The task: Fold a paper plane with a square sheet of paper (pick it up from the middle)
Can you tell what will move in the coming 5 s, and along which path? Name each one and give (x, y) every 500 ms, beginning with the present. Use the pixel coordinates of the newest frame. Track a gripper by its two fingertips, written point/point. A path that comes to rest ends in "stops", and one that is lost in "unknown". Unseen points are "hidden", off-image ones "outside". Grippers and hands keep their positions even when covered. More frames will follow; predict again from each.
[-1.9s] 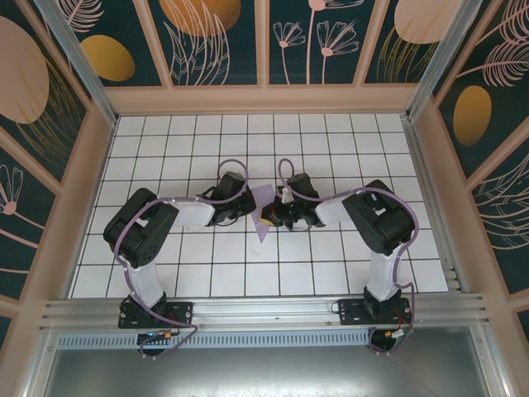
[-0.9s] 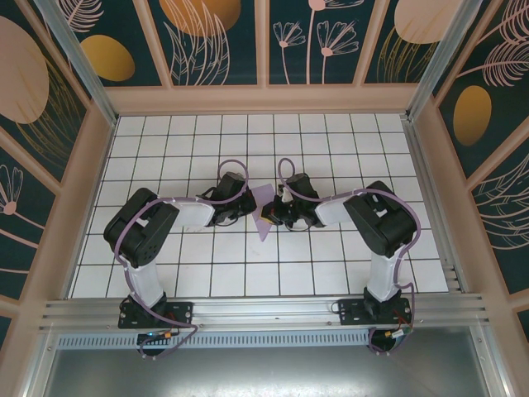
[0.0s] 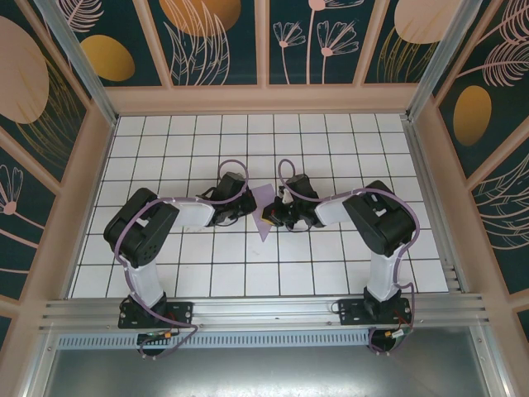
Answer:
robot's left gripper: (253, 205)/(253, 204) (246, 194)/(246, 194) (240, 199)/(242, 199) (255, 214)/(256, 214) (257, 212)/(258, 212) (255, 216)/(255, 215) (254, 215)/(255, 215) (252, 213)/(252, 213) (259, 219)/(260, 219) (264, 229)/(265, 229) (261, 233)/(262, 233)
robot's right gripper: (262, 218)/(262, 218) (259, 215)/(262, 218) (259, 215)/(262, 217) (262, 217)/(262, 217) (261, 217)/(262, 217) (263, 213)/(263, 213) (270, 213)/(270, 213) stops

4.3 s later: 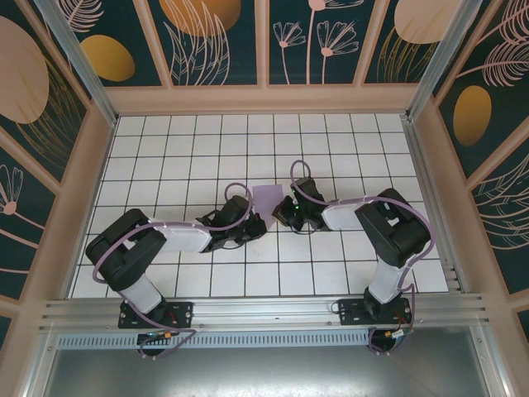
robot's left gripper: (265, 228)/(265, 228) (263, 231)/(263, 231) (261, 233)/(262, 233) (259, 233)/(260, 233) (259, 233)/(260, 233) (258, 234)/(259, 234) (257, 234)/(258, 234) (253, 234)/(253, 234) (252, 234)/(253, 234) (252, 234)/(253, 234) (259, 220)/(259, 220)
robot's right gripper: (274, 215)/(275, 215) (274, 215)/(274, 215) (271, 208)/(272, 209) (267, 221)/(267, 222) (264, 222)/(265, 222) (272, 213)/(273, 213) (279, 202)/(280, 202) (264, 219)/(264, 219) (283, 201)/(284, 202) (264, 220)/(264, 220) (265, 219)/(265, 219)

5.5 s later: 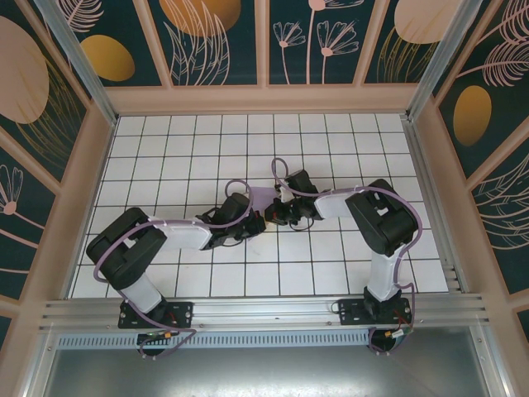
robot's left gripper: (263, 225)/(264, 225) (263, 226)/(264, 226) (257, 232)/(258, 232) (250, 238)/(250, 238) (256, 227)/(257, 227) (255, 231)/(256, 231) (255, 231)/(256, 231) (255, 231)/(256, 231) (258, 219)/(261, 218) (254, 218)/(255, 218) (252, 221)/(252, 221)
robot's right gripper: (264, 219)/(265, 220) (265, 219)/(266, 219) (265, 219)/(266, 219) (266, 219)/(266, 219) (265, 219)/(266, 219) (263, 220)/(264, 220) (264, 219)/(264, 219) (283, 200)/(287, 202) (278, 207)/(285, 211) stops

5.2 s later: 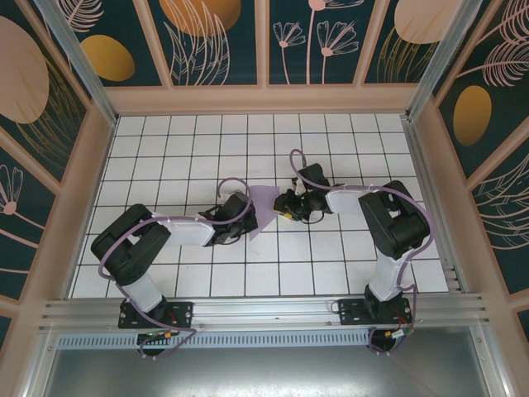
purple sheet of paper: (263, 208) (263, 208) (262, 208) (271, 199) (280, 192) (282, 192) (280, 194) (280, 195) (282, 197) stops
robot's left gripper: (252, 221)/(252, 221) (252, 221)/(252, 221) (251, 221)/(252, 221) (241, 212)/(256, 208) (235, 198)/(259, 198) (249, 199)/(268, 209) (260, 198)/(275, 210) (268, 204)/(274, 209) (270, 205)/(272, 207) (270, 206)/(271, 207) (271, 202)/(273, 203)
robot's right gripper: (274, 209)/(281, 213) (272, 209)/(277, 212) (269, 210)/(273, 212) (274, 206)/(274, 206) (286, 189)/(286, 190) (286, 196)/(286, 197) (282, 196)/(282, 196) (281, 195)/(282, 197) (279, 185)/(287, 197) (288, 176)/(299, 188) (284, 187)/(294, 195)

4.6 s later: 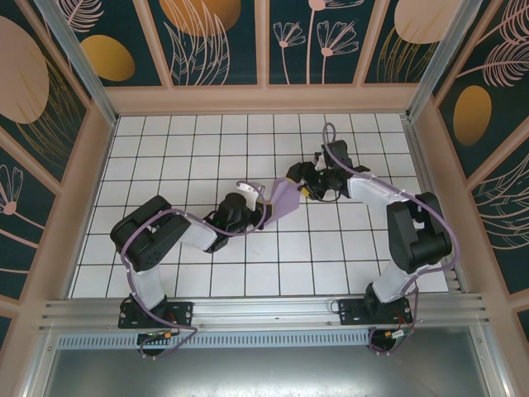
purple sheet of paper: (284, 199) (284, 198) (284, 198) (284, 198) (284, 198) (284, 197) (285, 197) (287, 197) (288, 199) (287, 205) (287, 210)
robot's left gripper: (270, 205)/(272, 206) (271, 202)/(273, 203) (272, 207)/(274, 208) (271, 207)/(279, 209) (273, 212)/(281, 215) (274, 211)/(280, 214) (271, 210)/(281, 216) (272, 208)/(281, 214) (276, 207)/(276, 208) (276, 210)/(277, 210) (275, 219)/(276, 220)
robot's right gripper: (287, 178)/(298, 189) (285, 190)/(293, 197) (287, 199)/(291, 202) (287, 201)/(291, 204) (287, 202)/(291, 205) (284, 199)/(288, 203) (282, 197)/(287, 201) (282, 195)/(287, 200) (282, 196)/(287, 200) (287, 195)/(293, 200) (284, 202)/(290, 206)

